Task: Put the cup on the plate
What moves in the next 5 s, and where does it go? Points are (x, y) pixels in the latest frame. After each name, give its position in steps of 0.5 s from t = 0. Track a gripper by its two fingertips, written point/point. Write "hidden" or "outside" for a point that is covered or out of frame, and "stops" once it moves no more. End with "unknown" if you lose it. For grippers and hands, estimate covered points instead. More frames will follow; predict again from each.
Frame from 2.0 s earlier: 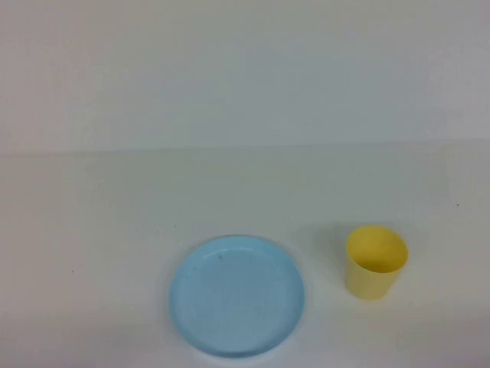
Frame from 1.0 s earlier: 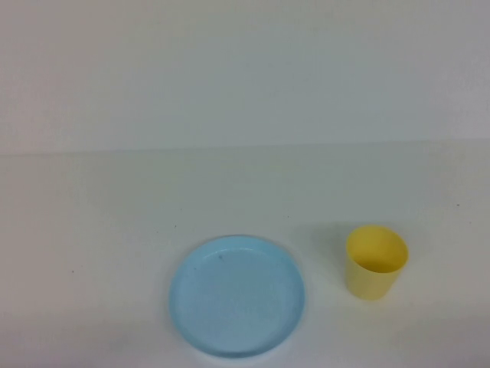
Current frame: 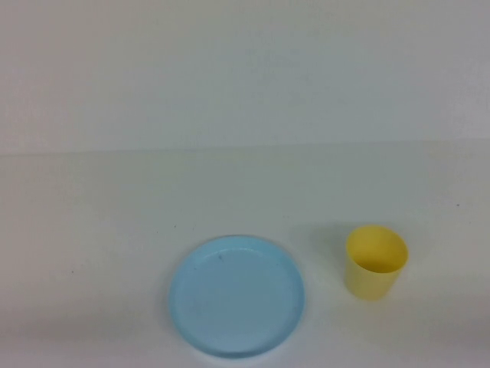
robot's left gripper: outside outside outside outside (7, 257)/(7, 257) (111, 165)/(111, 165) (172, 189)/(180, 195) (136, 237)/(146, 242) (167, 264)/(194, 275) (163, 264)/(187, 271) (164, 280)/(185, 287)

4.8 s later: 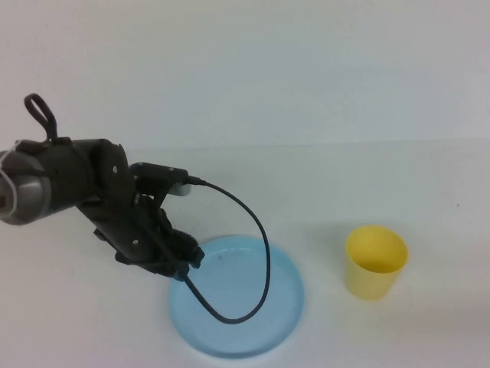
light blue plate: (237, 296) (237, 296) (247, 284) (254, 278) (270, 290) (284, 304) stops
yellow cup: (375, 261) (375, 261) (375, 261) (375, 261) (375, 261) (377, 261) (377, 261) (377, 261) (377, 261) (382, 252) (388, 241)
robot's left gripper: (163, 270)/(185, 277) (166, 291)/(182, 295) (183, 270)/(183, 270) (205, 243)/(205, 243) (222, 251)/(223, 251) (228, 264)/(240, 268) (211, 204)/(217, 207) (213, 158)/(213, 159) (196, 217)/(196, 217) (195, 211)/(195, 211) (197, 189)/(197, 189)
robot's right gripper: outside outside outside outside outside outside outside outside (428, 207)/(430, 206) (384, 239)/(412, 223) (384, 260)/(401, 251)

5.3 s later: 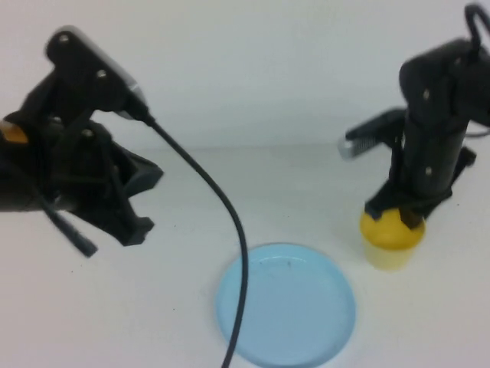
yellow cup: (392, 235) (317, 216) (279, 281) stops
robot's left gripper: (152, 173)/(152, 173) (68, 225)/(68, 225) (58, 217)/(59, 217) (59, 217)/(59, 217) (59, 217)/(59, 217) (30, 203)/(31, 203) (1, 227)/(1, 227) outside outside outside outside
robot's right gripper: (408, 234)/(410, 233) (308, 231)/(310, 230) (296, 272)/(298, 271) (296, 274)/(298, 272) (286, 279)/(313, 263) (326, 172)/(346, 162) outside outside outside outside outside

